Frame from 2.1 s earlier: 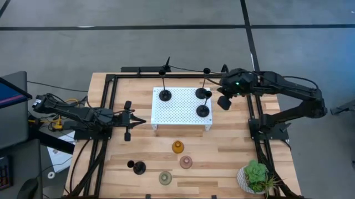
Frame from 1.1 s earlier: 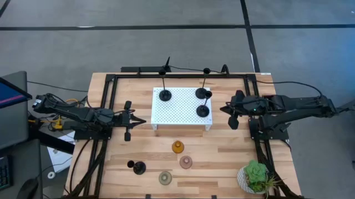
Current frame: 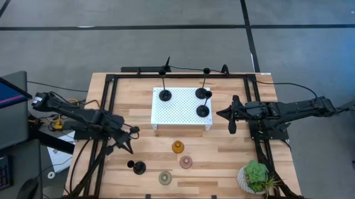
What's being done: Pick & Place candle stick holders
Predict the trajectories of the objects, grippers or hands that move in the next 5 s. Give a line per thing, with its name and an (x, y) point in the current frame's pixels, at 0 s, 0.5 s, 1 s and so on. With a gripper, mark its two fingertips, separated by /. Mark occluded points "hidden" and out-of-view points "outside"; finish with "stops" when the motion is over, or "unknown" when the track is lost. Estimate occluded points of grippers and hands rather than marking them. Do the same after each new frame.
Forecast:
black metal candlestick holder: (137, 167) (137, 167) (137, 167) (137, 167) (137, 167) (137, 167) (137, 167) (137, 167) (141, 163) (147, 154) (156, 132)
robot's left gripper: (132, 153)/(132, 153) (129, 160)/(129, 160) (130, 159)/(130, 159) (133, 159)/(132, 159) (137, 157)/(132, 161) (139, 163)/(133, 167) (140, 168)/(135, 172) (140, 170)/(138, 171) (145, 165)/(145, 165) (152, 153)/(152, 154) (165, 137)/(165, 138)

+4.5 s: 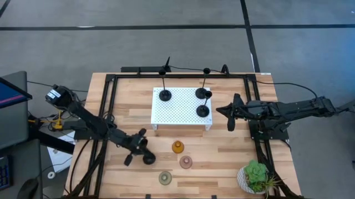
black metal candlestick holder: (147, 154) (156, 132) (160, 112) (159, 99) (161, 98) stops
robot's left gripper: (152, 153)/(152, 154) (165, 137)/(165, 138) (163, 106)/(163, 106) (163, 96)/(163, 96) (163, 96)/(163, 96) (166, 97)/(166, 98) (166, 98)/(166, 99) (165, 96)/(166, 100) (157, 99)/(158, 104) (152, 110)/(153, 111) (155, 112)/(155, 112)
robot's right gripper: (216, 109)/(216, 109) (217, 110)/(217, 110) (217, 111)/(217, 111) (217, 111)/(217, 111) (217, 111)/(217, 111) (217, 111)/(217, 111) (217, 111)/(217, 111) (217, 112)/(217, 112) (217, 112)/(217, 112) (214, 124)/(214, 124) (206, 134)/(206, 134)

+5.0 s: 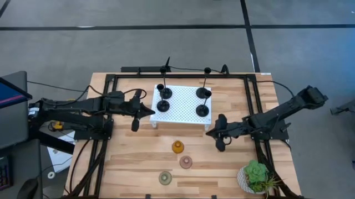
pink glass candle holder: (186, 162) (186, 162) (186, 162) (186, 162) (186, 162) (186, 162) (186, 162) (186, 162) (185, 164) (185, 162) (184, 148)
robot's left gripper: (155, 112)/(155, 112) (154, 111)/(154, 111) (154, 110)/(154, 111) (153, 130)/(153, 130) (154, 153)/(154, 153) (156, 158)/(156, 158) (155, 159)/(155, 159) stops
robot's right gripper: (206, 134)/(206, 134) (205, 126)/(205, 126) (206, 123)/(206, 123) (203, 135)/(203, 135) (204, 139)/(204, 139) (199, 152)/(199, 152) (191, 162)/(191, 157) (184, 168)/(185, 157) (183, 168)/(183, 160) (182, 164)/(182, 160) (182, 146)/(183, 142)

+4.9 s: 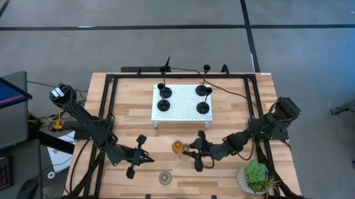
pink glass candle holder: (184, 153) (183, 131) (183, 117) (185, 115) stops
robot's right gripper: (182, 151)/(183, 147) (181, 126)/(183, 123) (181, 114)/(184, 111) (183, 112)/(185, 110) (184, 111)/(187, 108) (183, 112)/(187, 108) (182, 111)/(188, 106) (180, 109)/(186, 103) (179, 110)/(185, 103) stops

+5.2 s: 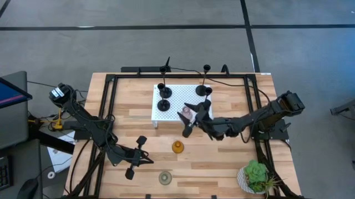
pink glass candle holder: (186, 114) (186, 114) (186, 114) (186, 114) (186, 110) (187, 104) (189, 101) stops
robot's left gripper: (153, 162)/(153, 163) (153, 162)/(153, 163) (153, 162)/(153, 163) (153, 162)/(153, 163) (153, 162)/(153, 162) (153, 162)/(153, 162) (153, 162)/(153, 162) (153, 162)/(153, 162) (153, 162)/(153, 162) (153, 162)/(153, 162) (154, 155)/(154, 155)
robot's right gripper: (178, 112)/(184, 104) (181, 130)/(184, 124) (186, 127)/(186, 127) (183, 125)/(183, 125) (183, 122)/(183, 122) (185, 109)/(185, 109) (185, 102)/(185, 102) (179, 117)/(179, 117) (190, 128)/(190, 128) (208, 121)/(208, 121) (213, 121)/(213, 121)

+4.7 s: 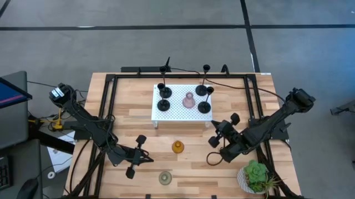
robot's left gripper: (153, 161)/(153, 161) (156, 148)/(156, 148) (165, 137)/(165, 137) (163, 134)/(163, 134) (168, 128)/(168, 128) (183, 121)/(183, 121) (190, 110)/(190, 110) (196, 109)/(196, 109) (193, 100)/(193, 100) (191, 94)/(191, 94) (187, 101)/(187, 101)
robot's right gripper: (212, 121)/(212, 121) (212, 123)/(212, 123) (208, 123)/(208, 123) (204, 117)/(204, 117) (202, 117)/(202, 117) (202, 118)/(202, 118) (202, 121)/(202, 121) stops

